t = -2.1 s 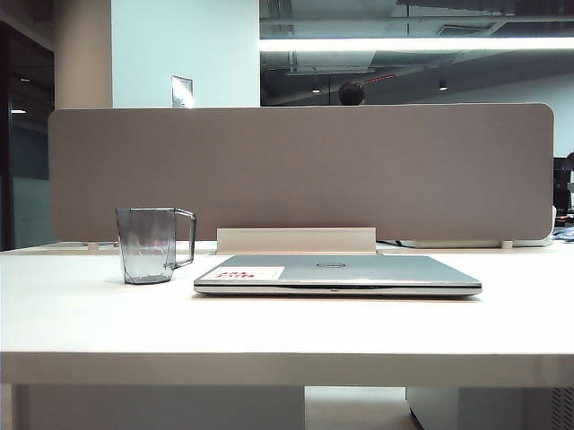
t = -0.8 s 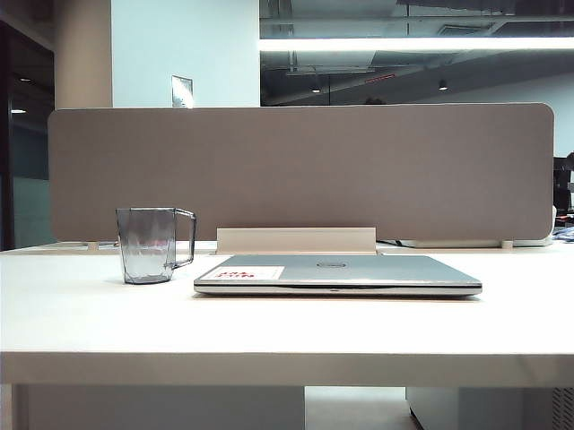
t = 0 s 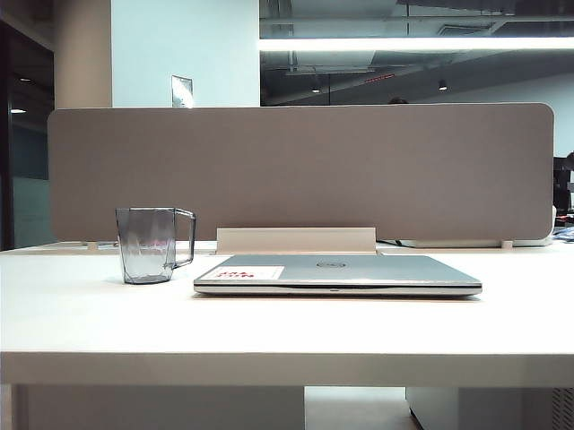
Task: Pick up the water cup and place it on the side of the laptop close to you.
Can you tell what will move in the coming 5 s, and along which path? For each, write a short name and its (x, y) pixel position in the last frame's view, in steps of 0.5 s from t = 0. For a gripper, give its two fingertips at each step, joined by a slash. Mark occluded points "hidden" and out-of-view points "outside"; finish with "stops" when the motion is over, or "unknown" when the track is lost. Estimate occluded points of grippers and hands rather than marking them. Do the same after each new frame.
robot's right gripper: outside (544, 14)/(544, 14) (405, 91)/(405, 91) (321, 147)/(321, 147) (235, 159)/(235, 159) (199, 186)/(199, 186) (184, 198)/(188, 199) (177, 220)/(204, 226) (183, 228)/(201, 232) (182, 233)/(200, 238) (184, 229)/(196, 233)

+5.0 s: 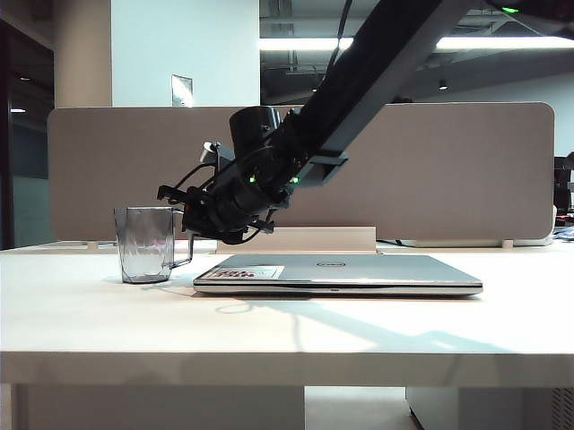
clear faceted cup with handle: (151, 245) (151, 245) (150, 236) (150, 227) (151, 221) (181, 188) (228, 141) (291, 95) (338, 69) (374, 56) (410, 84)
robot's right gripper: (185, 229)/(196, 233) (187, 229)/(198, 234) (190, 228)/(194, 230) (190, 227)/(191, 228) (188, 218)/(189, 218) (209, 179)/(210, 179) (255, 128)/(255, 128) (325, 88)/(326, 88) (369, 72)/(370, 72) (418, 42)/(420, 43) (458, 63)/(459, 63)

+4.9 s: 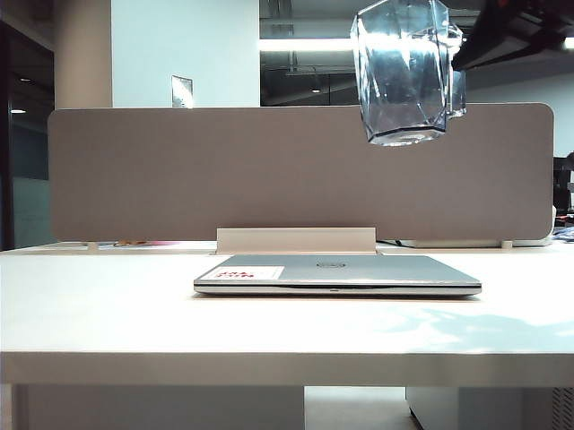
clear faceted cup with handle: (406, 72) (434, 150) (428, 202) (398, 241) (389, 246) (375, 252) (373, 260) (371, 261) (363, 265) (357, 266) (356, 266)
robot's right gripper: (455, 62)/(456, 63) (493, 144)/(495, 145) (480, 186)/(481, 186) (443, 233)/(445, 233) (448, 227)/(449, 227) (424, 239)/(425, 239) (424, 239)/(425, 239) (421, 239)/(423, 239) (409, 241)/(415, 241) (402, 242)/(415, 242) (414, 255)/(432, 255)

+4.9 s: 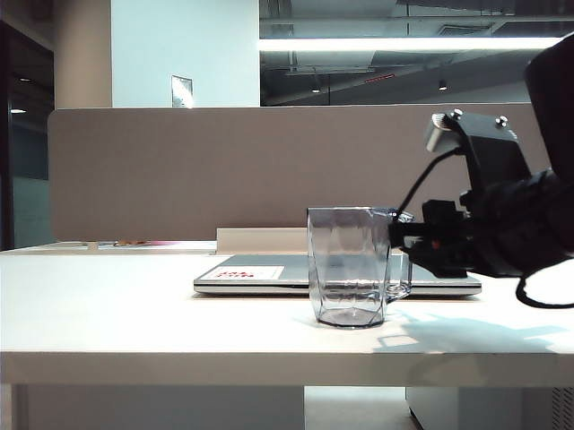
robot's right gripper: (412, 253)/(428, 253) (430, 245)/(448, 246) (466, 234)/(467, 234) (545, 199)/(546, 199) outside outside outside outside outside outside outside

